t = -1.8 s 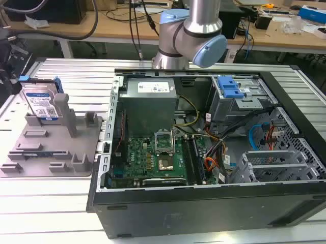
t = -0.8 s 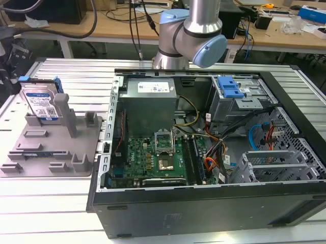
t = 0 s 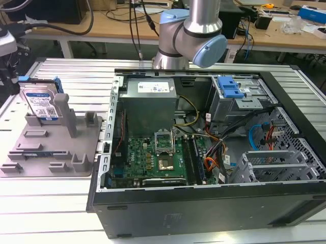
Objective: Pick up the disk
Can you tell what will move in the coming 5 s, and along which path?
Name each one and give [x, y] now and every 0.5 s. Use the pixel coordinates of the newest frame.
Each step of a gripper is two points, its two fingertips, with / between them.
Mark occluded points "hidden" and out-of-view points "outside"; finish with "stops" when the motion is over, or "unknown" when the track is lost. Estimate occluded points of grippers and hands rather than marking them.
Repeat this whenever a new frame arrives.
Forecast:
robot gripper: [15, 94]/[0, 93] [23, 91]/[0, 93] [27, 90]/[0, 94] [28, 89]/[0, 96] [27, 89]/[0, 98] [26, 88]/[1, 100] [25, 88]/[4, 101] [23, 88]/[6, 102] [24, 85]/[9, 100] [26, 82]/[12, 96] [28, 78]/[15, 91]

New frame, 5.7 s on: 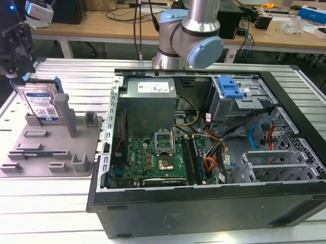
robot gripper: [31, 73]/[20, 85] [31, 69]/[19, 81] [26, 69]/[15, 82] [25, 71]/[14, 83] [27, 72]/[16, 84] [28, 75]/[18, 87] [30, 78]/[19, 90] [30, 79]/[20, 91] [31, 80]/[21, 93] stops

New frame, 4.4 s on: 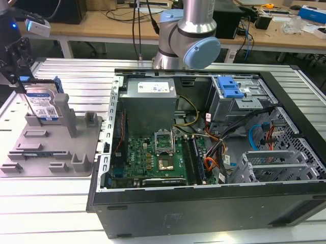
robot gripper: [31, 81]/[21, 94] [32, 82]/[22, 94] [32, 83]/[22, 95] [32, 84]/[23, 96] [32, 85]/[24, 97] [31, 87]/[25, 96] [30, 89]/[26, 96] [29, 90]/[27, 96] [29, 90]/[26, 96] stops

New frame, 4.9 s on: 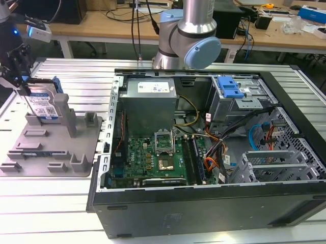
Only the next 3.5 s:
hard disk in blue caddy: [41, 99] [38, 93] [34, 85] [29, 75] [24, 65] [20, 54] [15, 43] [11, 33]
robot gripper: [28, 89]/[25, 95] [24, 83]/[21, 89] [19, 73]/[16, 79] [12, 62]/[10, 67] outside outside outside outside

